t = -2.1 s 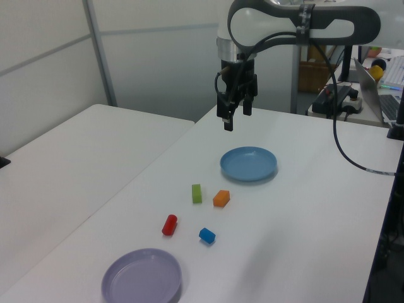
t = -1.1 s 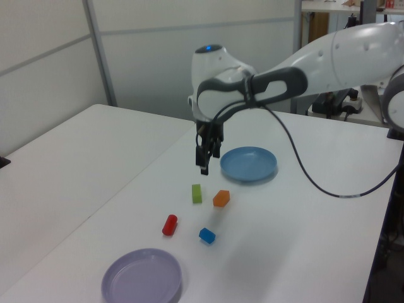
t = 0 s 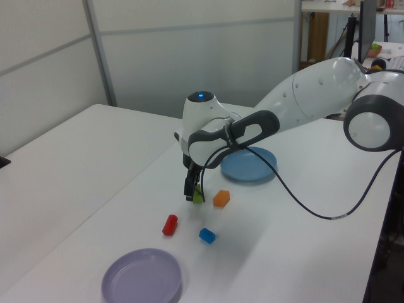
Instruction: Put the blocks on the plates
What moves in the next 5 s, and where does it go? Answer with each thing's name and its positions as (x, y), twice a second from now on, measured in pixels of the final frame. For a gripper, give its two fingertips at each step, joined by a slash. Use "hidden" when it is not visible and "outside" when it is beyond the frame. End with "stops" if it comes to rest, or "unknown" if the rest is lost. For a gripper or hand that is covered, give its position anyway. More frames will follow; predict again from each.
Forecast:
green block: (197, 194) (197, 194) (196, 184) (221, 157) (240, 155) (239, 162) stops
orange block: (222, 198) (222, 198) (222, 198) (222, 198) (222, 198) (222, 198) (222, 198) (222, 198) (222, 198) (225, 173) (244, 164)
gripper: (197, 181)/(190, 199) (199, 182)/(194, 199) (197, 181)/(194, 195) (221, 144)/(215, 155) (246, 148)/(240, 159) (244, 145)/(236, 159) (235, 151)/(223, 166) (231, 185)/(217, 201) (228, 194)/(219, 206) (230, 170)/(222, 178) (252, 161)/(245, 168)

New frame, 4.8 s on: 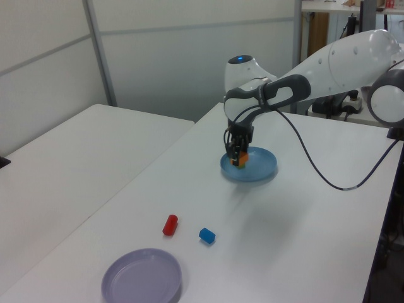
orange block: (239, 158) (250, 170) (250, 171) (250, 171) (250, 171) (250, 171) (250, 171) (250, 171) (250, 171) hidden hidden
red cylinder block: (170, 225) (170, 225) (170, 225) (170, 225) (170, 225) (171, 226) (170, 224) (157, 225) (139, 246) (134, 269) (132, 282)
gripper: (245, 156)/(238, 164) (255, 168)/(248, 176) (250, 156)/(239, 168) (211, 165)/(200, 180) (187, 192)/(179, 211) (175, 215)/(168, 236) (176, 221)/(171, 236) (166, 208)/(160, 222) (145, 242)/(138, 259) (139, 273)/(130, 292) (141, 259)/(129, 287)

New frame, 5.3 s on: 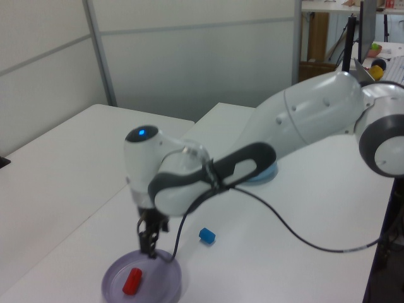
blue block: (207, 236) (207, 236) (207, 236) (207, 236) (207, 235) (201, 229) (180, 253) (163, 278) (160, 282) stops
gripper: (165, 233)/(152, 257) (208, 203)/(192, 224) (213, 218)/(195, 236) (212, 228)/(199, 242) (212, 234)/(203, 243) (205, 225)/(197, 233) (177, 246)/(168, 257) (157, 257)/(144, 273) (160, 225)/(139, 246) (216, 170)/(197, 189) (239, 142)/(219, 159)

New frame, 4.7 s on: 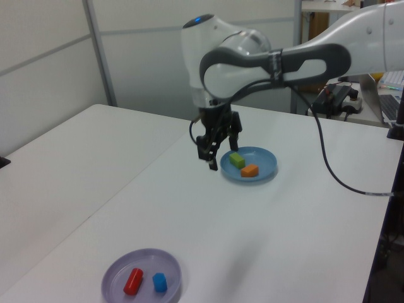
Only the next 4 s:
gripper: (234, 151)/(215, 169) (240, 135)/(221, 152) (238, 119)/(219, 136) (249, 117)/(232, 134) (247, 116)/(231, 132) (244, 119)/(228, 135) (238, 118)/(221, 134) stops

